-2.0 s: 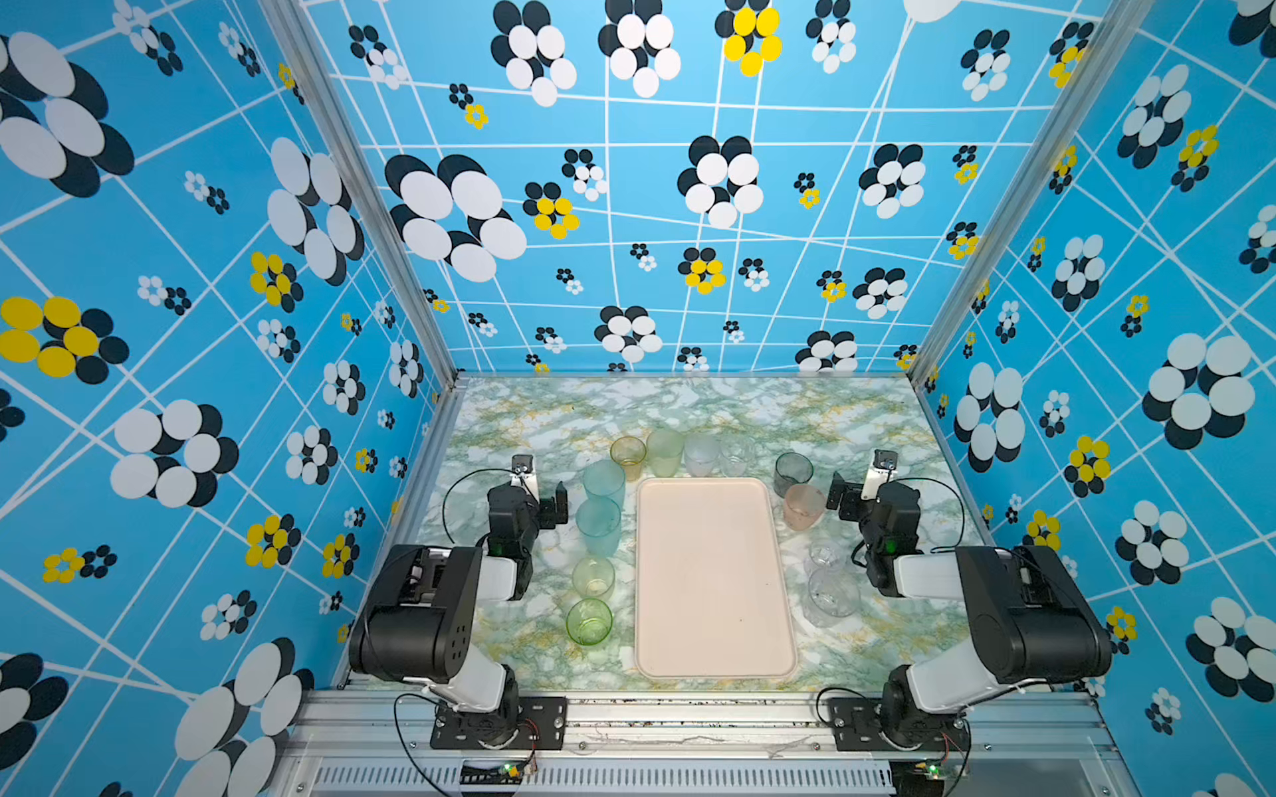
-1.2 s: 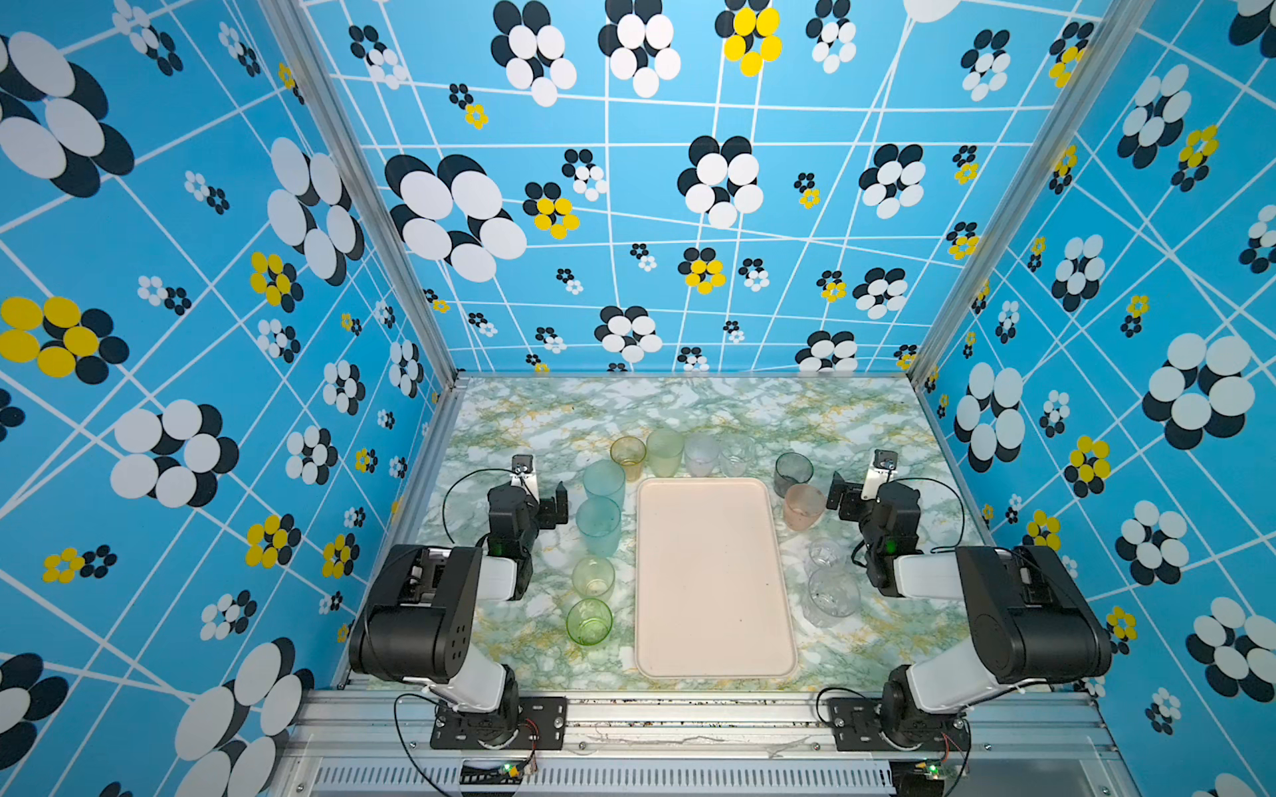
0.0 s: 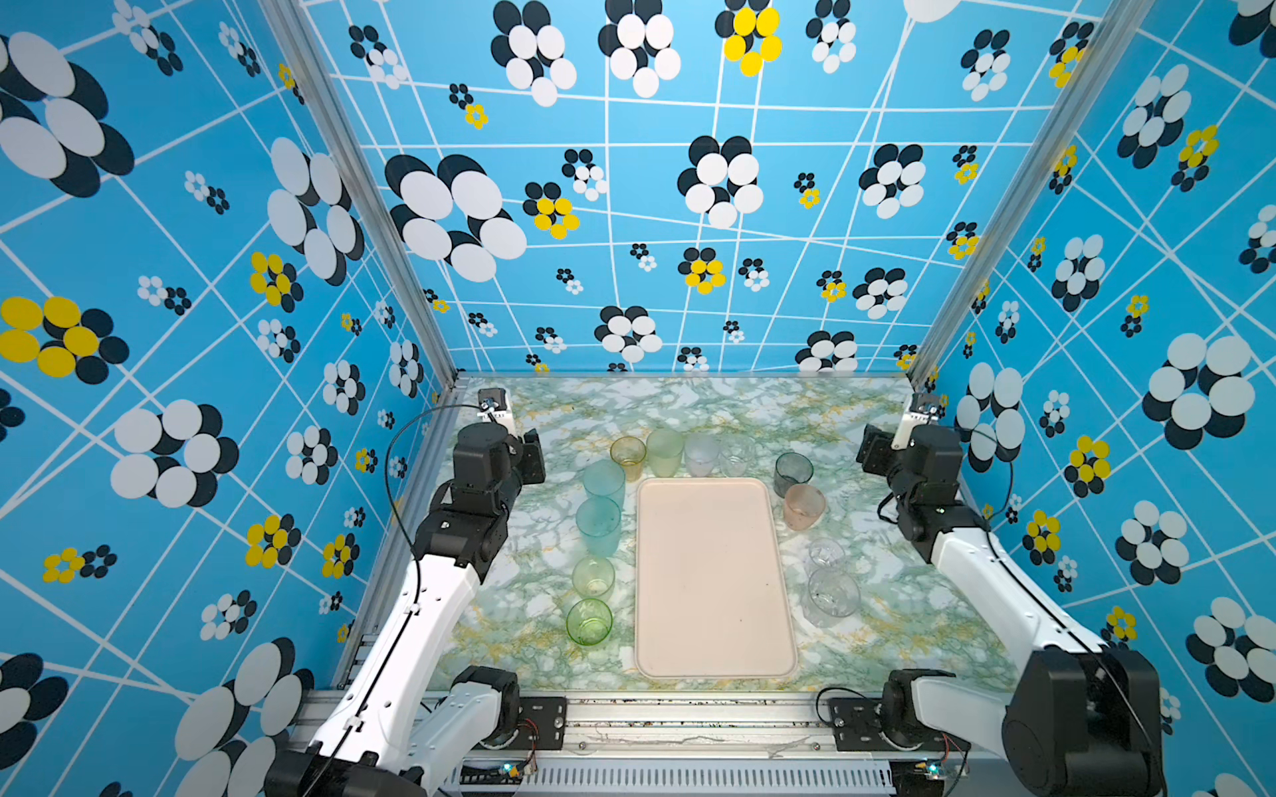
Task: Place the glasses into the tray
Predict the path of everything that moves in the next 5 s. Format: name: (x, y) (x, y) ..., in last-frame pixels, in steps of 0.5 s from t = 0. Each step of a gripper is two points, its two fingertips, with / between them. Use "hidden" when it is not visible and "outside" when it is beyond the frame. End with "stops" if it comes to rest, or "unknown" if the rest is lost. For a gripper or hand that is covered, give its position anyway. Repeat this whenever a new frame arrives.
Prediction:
small clear glass: (823, 550) (823, 550) (823, 550) (823, 550) (823, 550) (823, 550) (829, 549) (834, 526) (713, 505) (664, 507) (656, 502)
robot's left gripper: (507, 435)/(535, 433) (548, 425)/(572, 426) (550, 428)/(574, 431) (557, 429)/(580, 432) (556, 432)/(579, 435) (556, 432)/(579, 435) (555, 431)/(578, 435) (556, 431)/(578, 435) (558, 431)/(580, 434) (551, 437)/(574, 439) (548, 436)/(571, 439)
robot's right gripper: (867, 427)/(905, 435) (846, 453)/(870, 459) (841, 523)/(856, 527) (844, 553)/(855, 556) (838, 554)/(848, 558) (836, 556)/(844, 558) (843, 554)/(845, 554) (866, 515)/(868, 516) (729, 485)/(731, 484) (679, 496)/(681, 496) (673, 490)/(674, 490)

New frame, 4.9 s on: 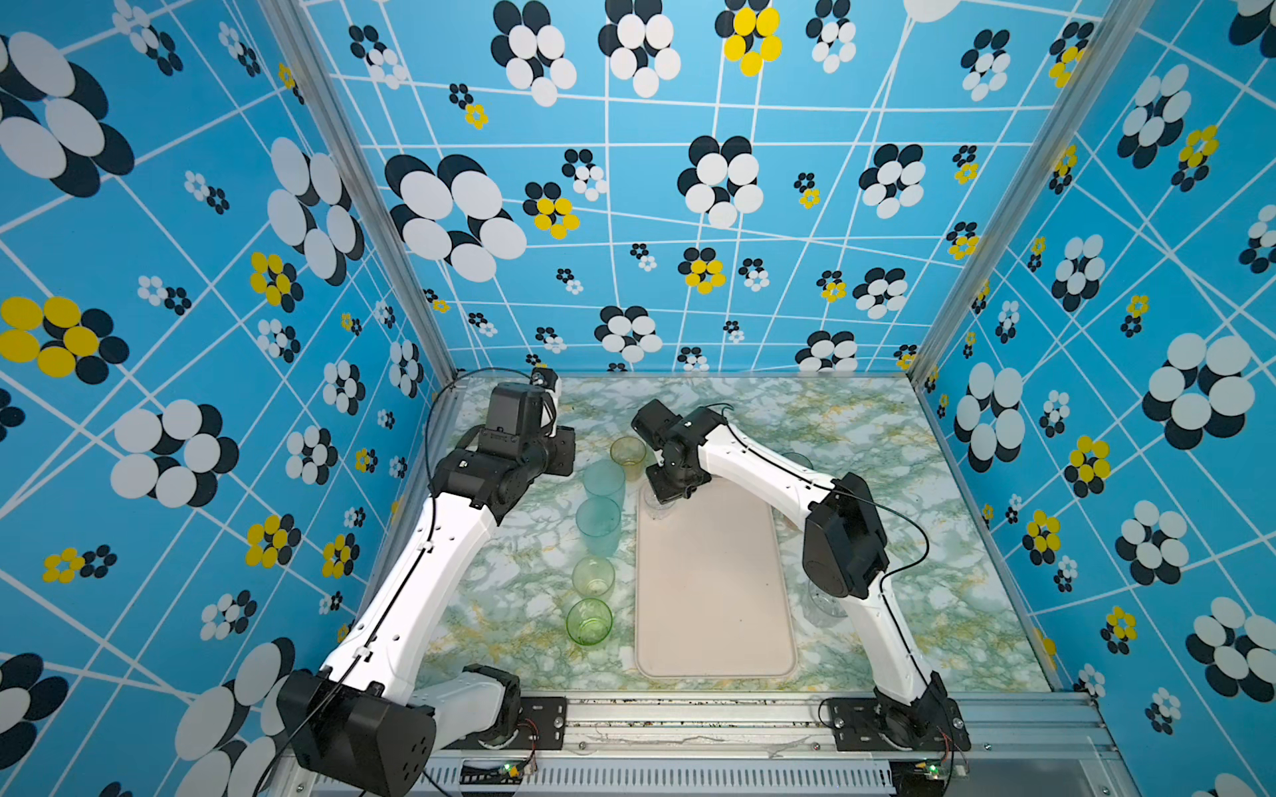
robot's right gripper: (672, 491)/(674, 491) (672, 484)/(673, 483) (673, 486)/(676, 485) (671, 487)/(679, 483) (670, 487)/(681, 482) (687, 465)/(699, 461) (755, 452)/(768, 451) (754, 448)/(765, 448) stops

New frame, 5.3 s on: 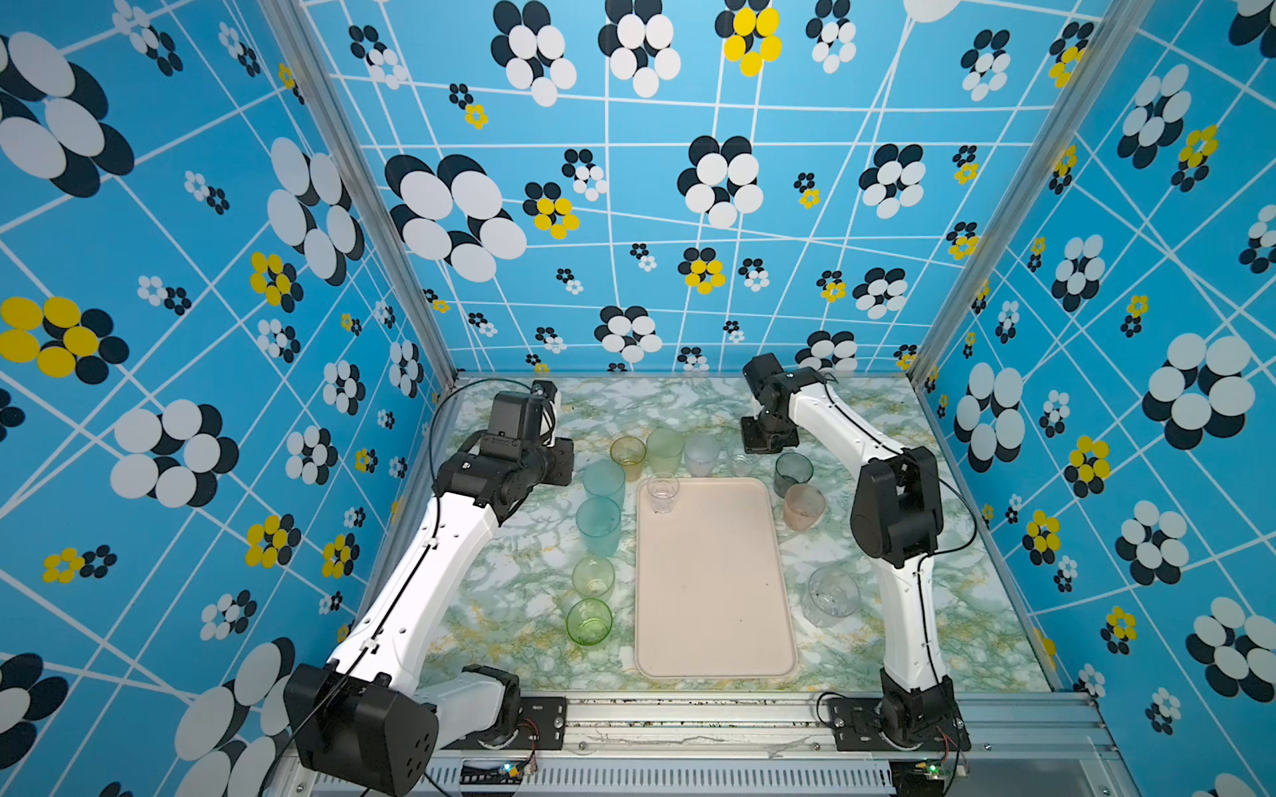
smooth clear glass: (744, 456) (735, 471) (722, 490) (707, 495) stops
robot's right gripper: (759, 451)/(760, 451) (779, 439)/(781, 439) (742, 483)/(743, 483) (724, 491)/(726, 490) (720, 485)/(721, 485) (725, 480)/(726, 480) (722, 482)/(727, 481) (721, 483)/(728, 481) (723, 467)/(733, 466) (718, 440)/(729, 439) (713, 446)/(723, 445)

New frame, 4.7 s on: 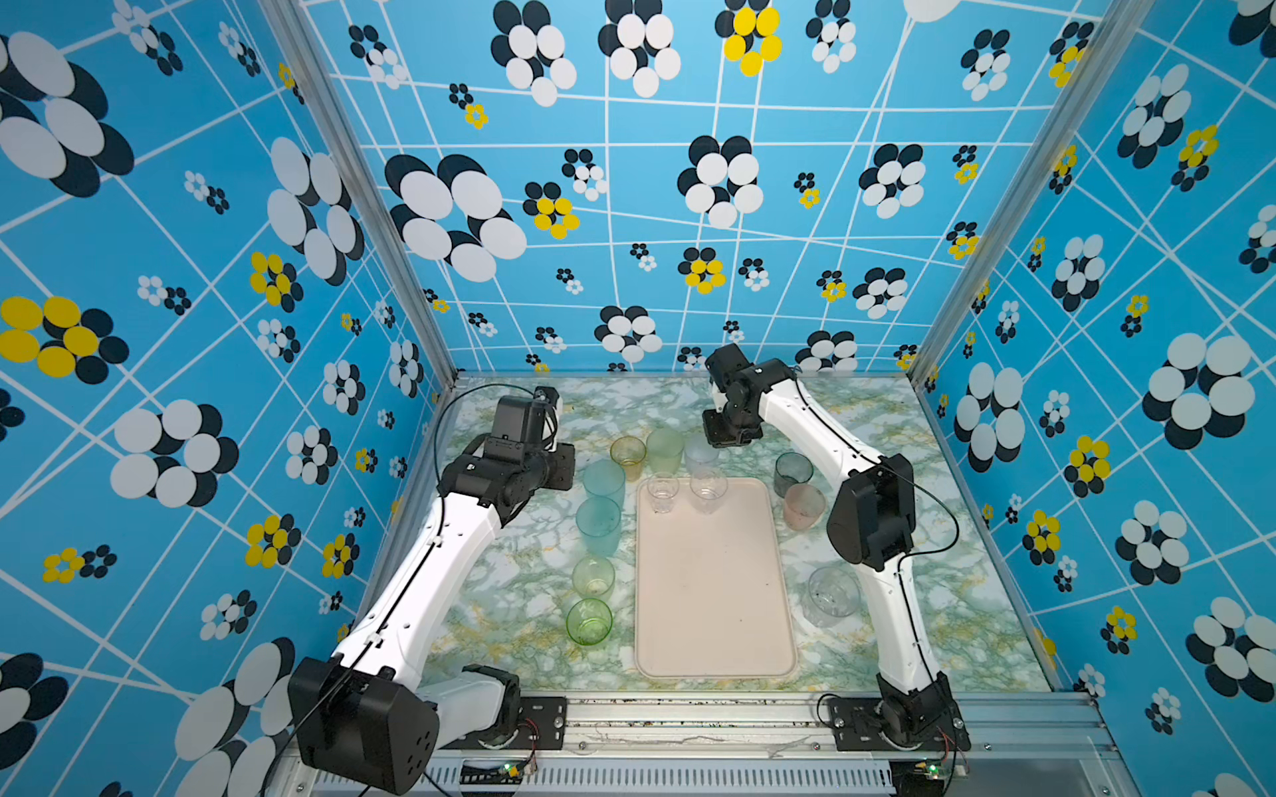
frosted white glass: (702, 454) (702, 454) (702, 454) (703, 456) (717, 452) (742, 464) (756, 482) (755, 490) stops
robot's right gripper: (714, 444)/(725, 443) (713, 445)/(723, 443) (713, 445)/(721, 444) (718, 448)/(720, 447) (730, 448)/(732, 448) (767, 438)/(769, 437) (777, 479)/(779, 479) (772, 479)/(774, 479) (767, 485)/(768, 485) stops

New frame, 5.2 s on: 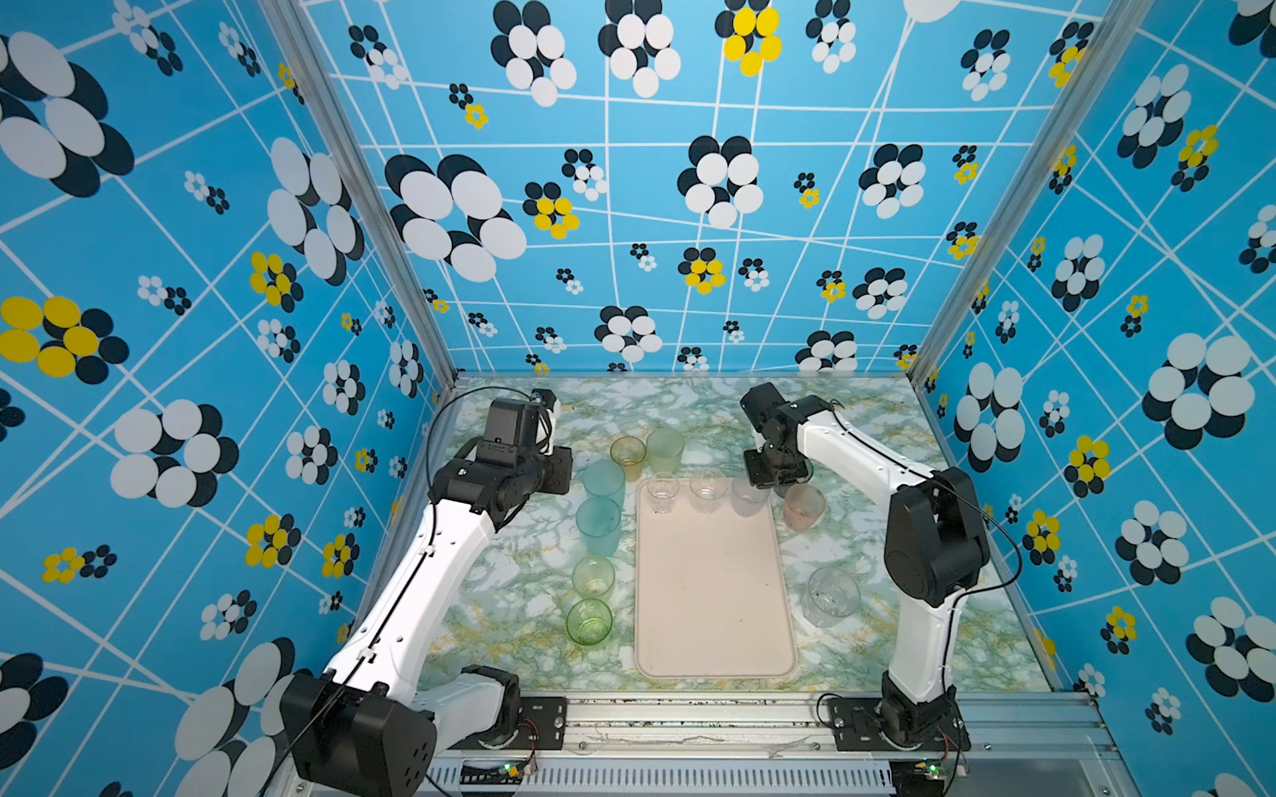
wide textured clear glass: (831, 594) (831, 594) (831, 594) (831, 594) (831, 594) (831, 594) (831, 594) (831, 595) (828, 599) (822, 585) (778, 567)
robot's left gripper: (550, 460)/(572, 463) (595, 462)/(611, 466) (707, 508)/(721, 518) (810, 556)/(823, 571) (807, 581)/(819, 596) (814, 571)/(826, 585) (814, 570)/(823, 582) (813, 575)/(819, 582) (816, 577)/(817, 579) (811, 570)/(812, 572) (756, 521)/(757, 523)
robot's right gripper: (761, 483)/(772, 482) (798, 458)/(813, 458) (863, 487)/(883, 492) (879, 512)/(899, 521) stops

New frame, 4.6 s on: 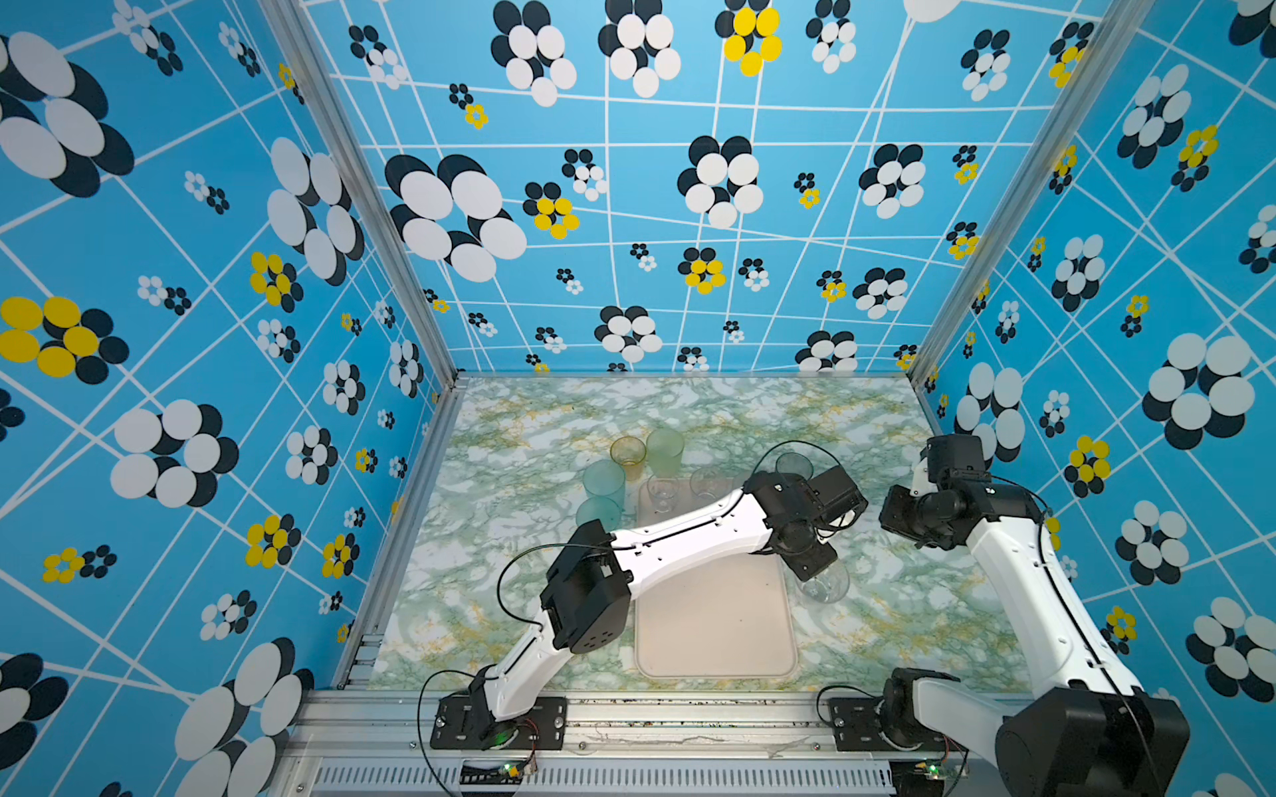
wide textured clear glass: (819, 580) (763, 562) (706, 545) (669, 533) stops
robot's left gripper: (808, 556)/(810, 558) (720, 514)/(721, 515) (660, 526)/(661, 527) (650, 517)/(651, 518) (647, 516)/(649, 517) (648, 513)/(649, 513) (644, 510)/(650, 514) (639, 503)/(650, 509) (644, 478)/(656, 484) (610, 451)/(629, 458) (537, 438)/(564, 440)
robot's right gripper: (881, 517)/(901, 525) (878, 518)/(898, 525) (874, 517)/(893, 524) (872, 519)/(892, 526) (871, 516)/(890, 523) (870, 517)/(889, 524) (869, 518)/(888, 525) (867, 519)/(886, 525) (861, 522)/(880, 528) (854, 524)/(873, 530) (844, 514)/(861, 519)

